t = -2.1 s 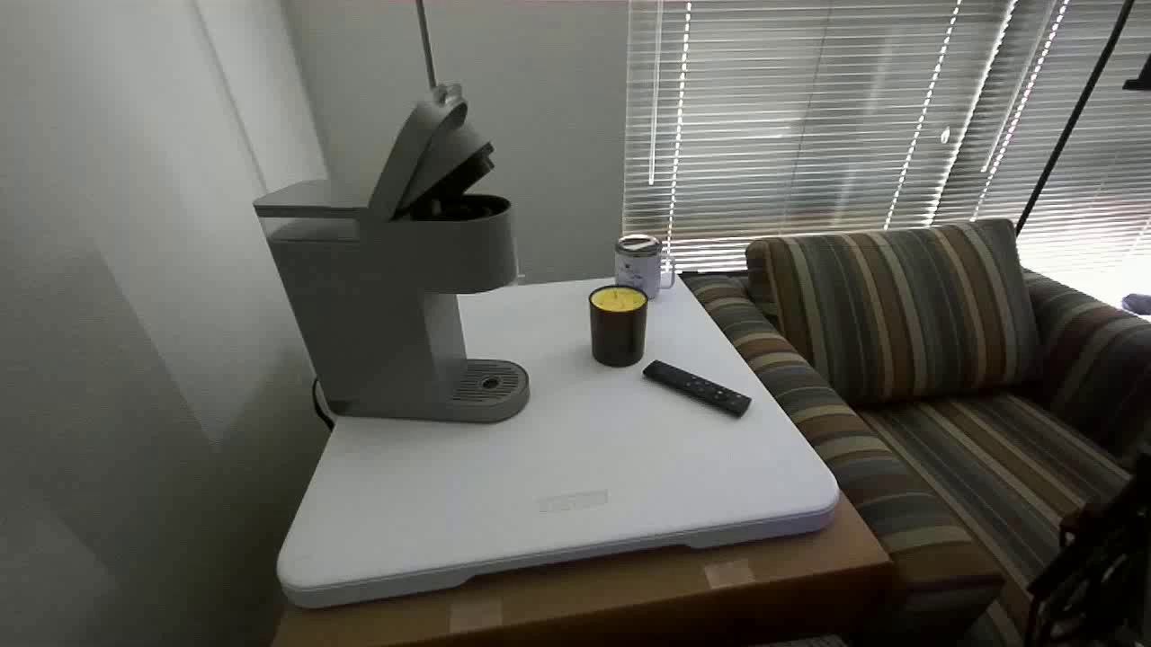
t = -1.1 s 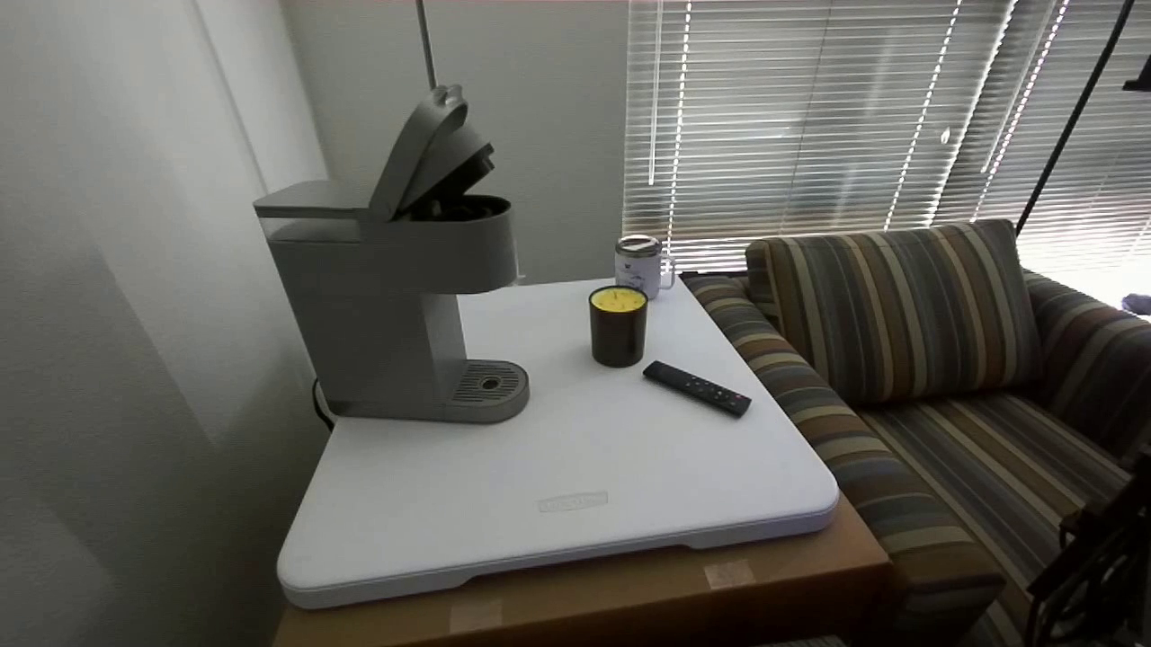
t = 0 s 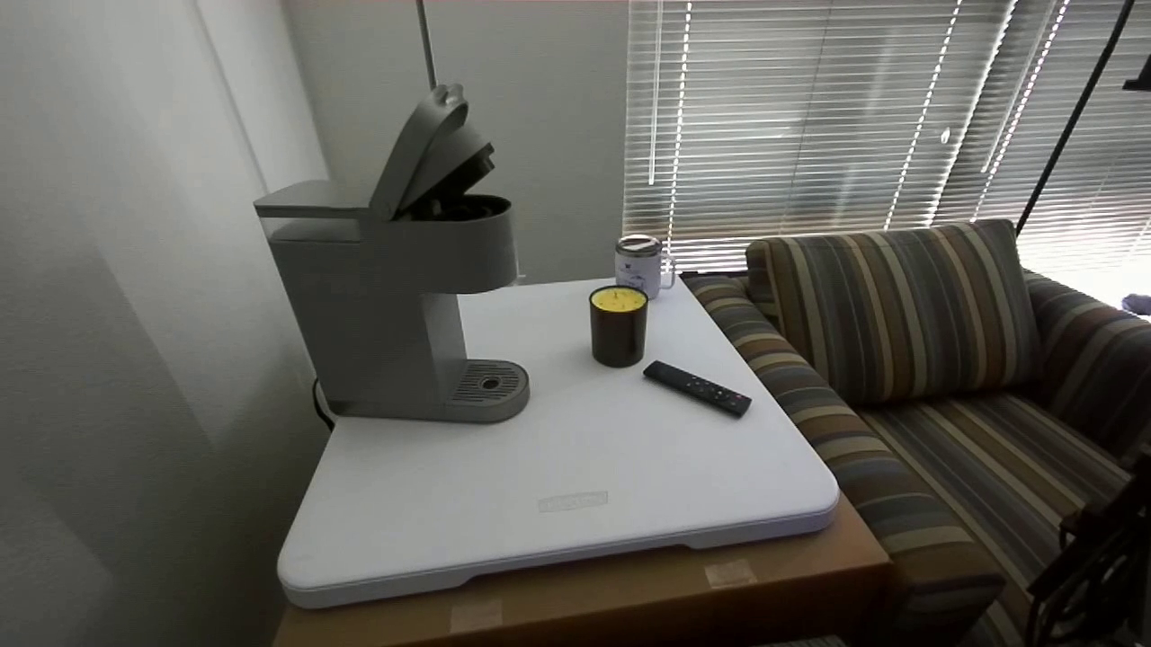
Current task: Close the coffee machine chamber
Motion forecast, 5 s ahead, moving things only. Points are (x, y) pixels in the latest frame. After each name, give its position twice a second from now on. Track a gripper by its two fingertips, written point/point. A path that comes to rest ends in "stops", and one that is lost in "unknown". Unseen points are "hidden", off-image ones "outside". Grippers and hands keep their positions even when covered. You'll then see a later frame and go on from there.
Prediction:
gripper: outside outside outside outside outside outside/(782, 20) outside/(665, 2) outside outside outside outside

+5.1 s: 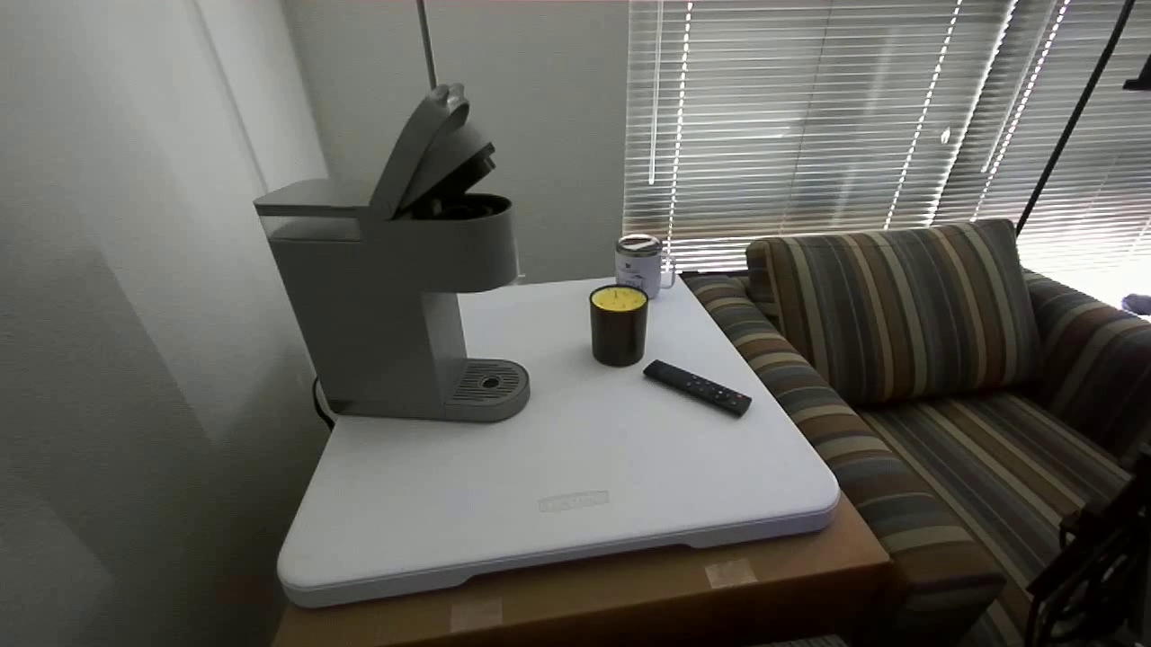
gray coffee machine lid: (433, 155) (433, 155) (433, 155) (433, 155) (434, 155) (438, 160) (440, 169) (443, 176) (446, 182) stops
gripper: outside (458, 44)/(412, 38) (402, 52)/(401, 52) (429, 66)/(428, 66) (441, 85)/(440, 85) (449, 90)/(449, 90) (465, 106)/(464, 106) (480, 131)/(480, 131) (488, 145)/(488, 145) stops

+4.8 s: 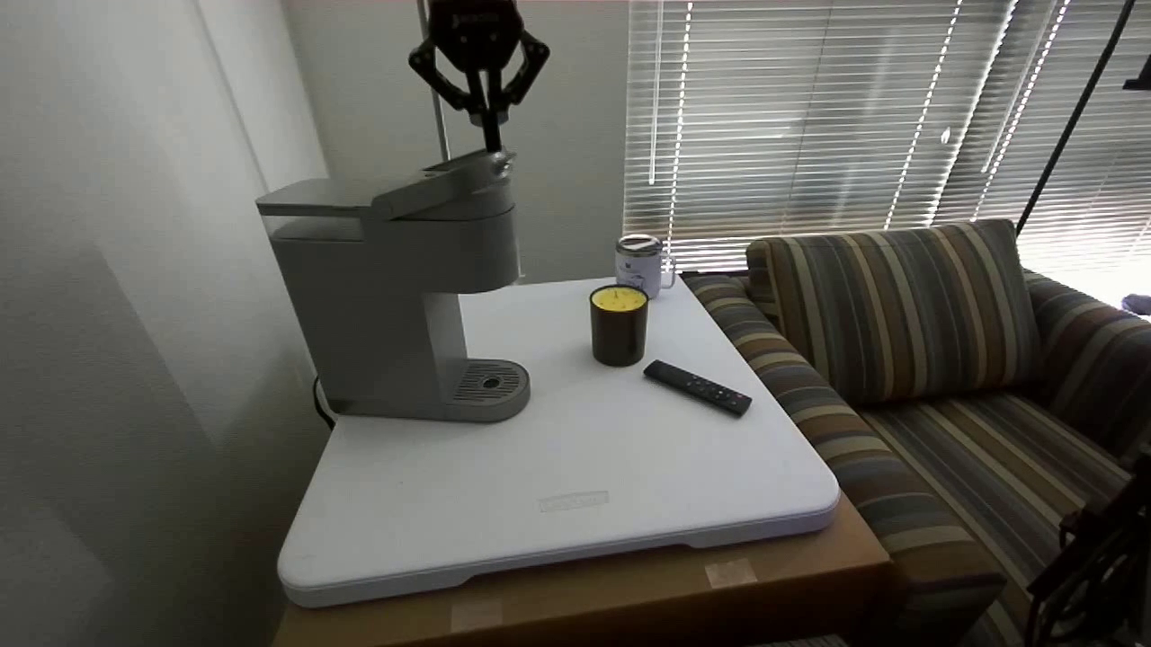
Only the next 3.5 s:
gripper: (493, 149)/(492, 149) (497, 153)/(496, 153) (506, 181)/(505, 181) (512, 187)/(511, 187) (513, 186)/(513, 186) (522, 143)/(521, 143) (540, 80)/(529, 80) (565, 69)/(505, 70)

